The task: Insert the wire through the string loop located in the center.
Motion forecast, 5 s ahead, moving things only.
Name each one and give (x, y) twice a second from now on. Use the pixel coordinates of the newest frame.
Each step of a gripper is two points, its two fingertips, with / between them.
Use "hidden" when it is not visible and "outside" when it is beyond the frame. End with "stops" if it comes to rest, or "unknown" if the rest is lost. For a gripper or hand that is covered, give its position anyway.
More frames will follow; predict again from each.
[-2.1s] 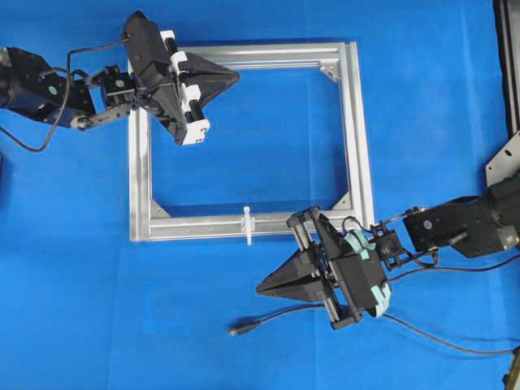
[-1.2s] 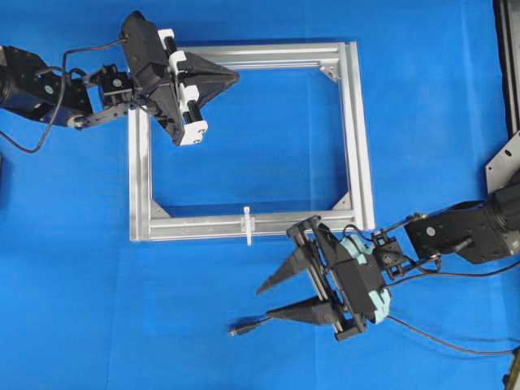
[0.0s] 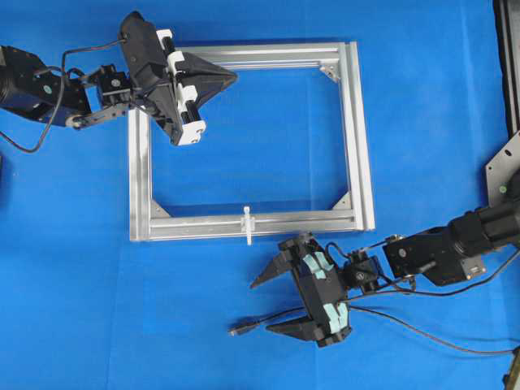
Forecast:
black wire with plug: (374, 312) (374, 310) (373, 301) (373, 300) (373, 299) (373, 298) (373, 298) (375, 297) (383, 292) (392, 287) (394, 272)
robot's right gripper: (268, 335)/(253, 288) (264, 322)/(257, 300) (263, 311)/(262, 309) (262, 312)/(262, 310) (264, 312)/(264, 311) (264, 311)/(263, 310) (264, 311)/(263, 310) (264, 311)/(264, 310) (264, 311)/(264, 310) (286, 302)/(286, 301) (302, 287)/(301, 285)

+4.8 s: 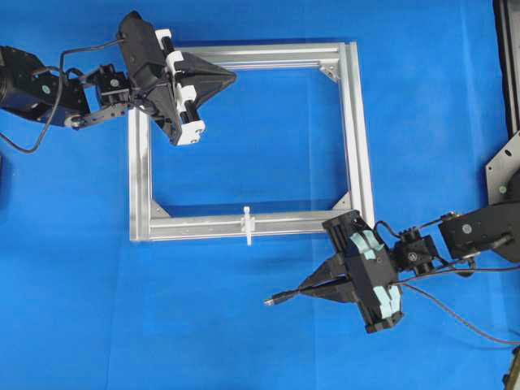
black wire with plug: (396, 284) (392, 257) (392, 238) (392, 238) (392, 238) (392, 238) (392, 238) (392, 238) (388, 240) (380, 243) (371, 246)
robot's right gripper: (305, 295)/(304, 293) (293, 255)/(293, 253) (288, 222)/(288, 221) (289, 223)/(288, 221) (288, 223)/(288, 222) (288, 222)/(288, 221) (288, 223)/(288, 221) (288, 222)/(288, 221) (281, 223)/(281, 222) (252, 228)/(252, 226) (250, 230)/(250, 228)

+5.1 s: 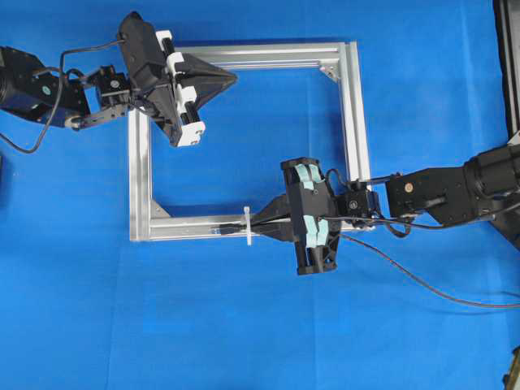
robot's left gripper: (234, 77)/(235, 81) (240, 129)/(240, 133) (238, 197)/(238, 201) (235, 213)/(235, 217) (234, 213)/(233, 217) (233, 192)/(229, 247) (227, 197)/(223, 250) (225, 199)/(222, 251) (225, 199)/(222, 251) (225, 199)/(222, 251) (227, 209)/(225, 240)

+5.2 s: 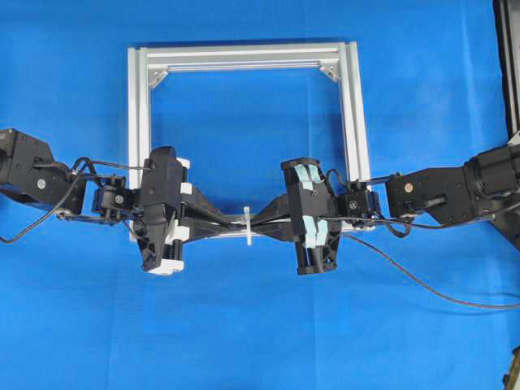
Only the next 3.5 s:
black wire with plug: (370, 246) (370, 247) (370, 248) (363, 252) (331, 267) (309, 267) (301, 268) (301, 268)
robot's left gripper: (226, 221)/(226, 229) (227, 222)/(226, 230) (227, 222)/(226, 230) (215, 220)/(215, 228) (158, 209)/(157, 217) (109, 201)/(108, 209) (99, 207)/(97, 215) (103, 194)/(96, 232)
robot's right gripper: (251, 230)/(251, 229) (251, 231)/(251, 228) (253, 259)/(249, 206) stops

